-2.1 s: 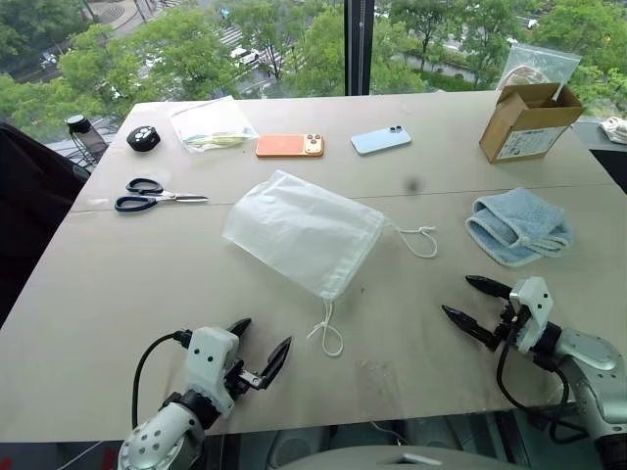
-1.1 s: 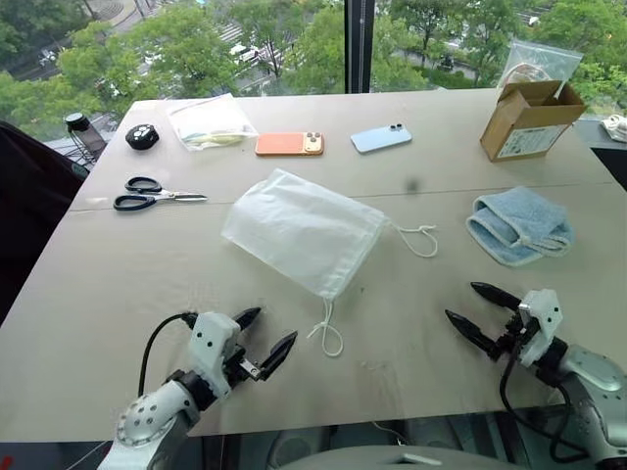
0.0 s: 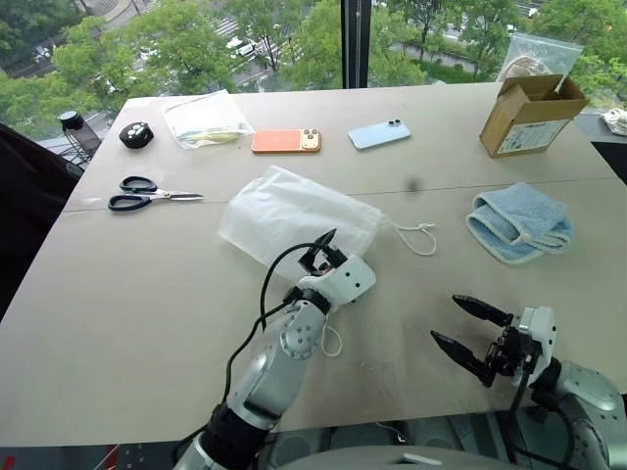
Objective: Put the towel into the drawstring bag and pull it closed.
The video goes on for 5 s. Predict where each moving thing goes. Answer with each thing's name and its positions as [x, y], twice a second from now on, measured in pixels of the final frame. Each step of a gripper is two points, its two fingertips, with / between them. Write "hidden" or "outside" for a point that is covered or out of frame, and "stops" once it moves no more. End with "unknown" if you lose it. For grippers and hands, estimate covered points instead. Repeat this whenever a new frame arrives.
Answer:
white drawstring bag: [302, 228] [289, 215] [284, 211] [283, 210] [278, 204] [277, 203] [274, 200] [267, 190] [271, 171] [271, 151] [257, 147]
light blue towel: [519, 226] [519, 226] [519, 226] [519, 226] [519, 226] [519, 226] [519, 226] [519, 226] [518, 225] [512, 221] [506, 231]
left gripper: [336, 229]/[351, 257] [325, 233]/[337, 256] [322, 235]/[333, 255] [305, 223]/[323, 249] [295, 217]/[317, 244] [295, 220]/[322, 244] [281, 213]/[307, 235] [270, 212]/[279, 220] [264, 181]/[270, 187] [264, 140]/[270, 143] [247, 124]/[252, 126]
right gripper: [452, 296]/[430, 331] [451, 290]/[429, 324] [449, 284]/[427, 317] [448, 281]/[424, 316] [447, 279]/[424, 315] [447, 278]/[424, 313] [447, 276]/[423, 312] [460, 262]/[433, 295] [511, 213]/[479, 234] [508, 207]/[512, 216] [505, 230]/[507, 236]

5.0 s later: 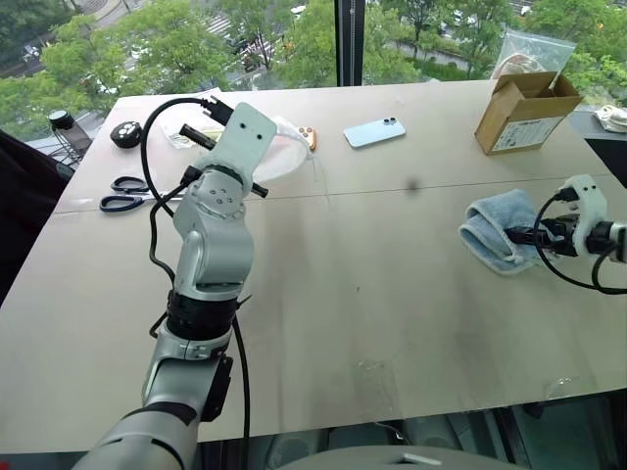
white drawstring bag: [257, 147] [256, 146] [260, 145] [304, 156] [333, 164] [325, 161] [317, 158] [306, 146] [319, 126] [349, 162] [332, 189]
light blue towel: [506, 231] [498, 243] [448, 233] [369, 222] [354, 234] [358, 221] [361, 209] [361, 197] [363, 171] [361, 171] [339, 191]
left gripper: [247, 124]/[252, 126] [247, 121]/[252, 123] [250, 118]/[255, 120] [298, 140]/[303, 143] [336, 159]/[338, 162] [343, 168]/[346, 171] [351, 176]/[353, 179] [356, 184]/[357, 188] [363, 201]/[365, 205] [371, 190]/[372, 193] [362, 168]/[363, 171]
right gripper: [505, 230]/[507, 236] [506, 248]/[507, 253] [462, 233]/[463, 239] [386, 218]/[388, 224] [364, 226]/[366, 231] [364, 218]/[366, 223] [364, 210]/[366, 215] [362, 208]/[363, 213] [367, 190]/[369, 194] [375, 183]/[375, 188] [383, 194]/[370, 206]

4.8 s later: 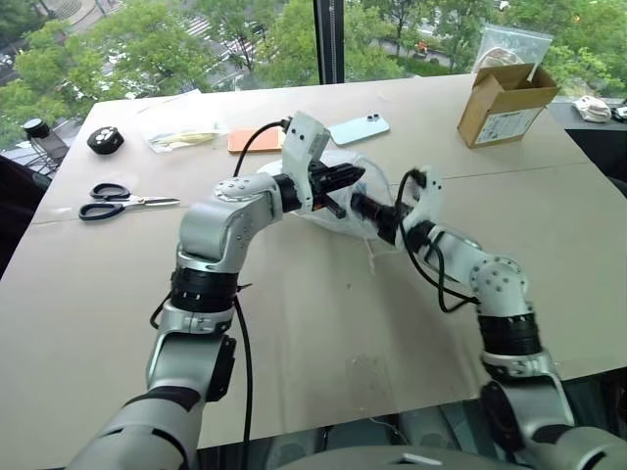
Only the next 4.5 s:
white drawstring bag: [331, 191] [333, 186] [334, 185] [339, 182] [340, 180] [343, 180] [341, 168] [335, 155] [333, 165] [332, 175]
light blue towel: [338, 192] [340, 190] [342, 190] [345, 189] [347, 188] [349, 187] [341, 172] [334, 159] [334, 171] [334, 183]
left gripper: [363, 168]/[364, 171] [360, 166]/[361, 169] [358, 168]/[359, 171] [329, 172]/[344, 185] [326, 208]/[346, 223] [339, 227]/[348, 235] [262, 198]/[266, 199] [196, 180]/[204, 182] [230, 200]/[245, 210] [263, 221]/[286, 237]
right gripper: [354, 195]/[351, 202] [428, 193]/[399, 213] [409, 214]/[406, 219] [431, 174]/[428, 178] [435, 154]/[432, 157] [431, 152]/[429, 156] [459, 155]/[456, 158] [492, 164]/[485, 170] [484, 193]/[469, 206] [477, 221]/[453, 242]

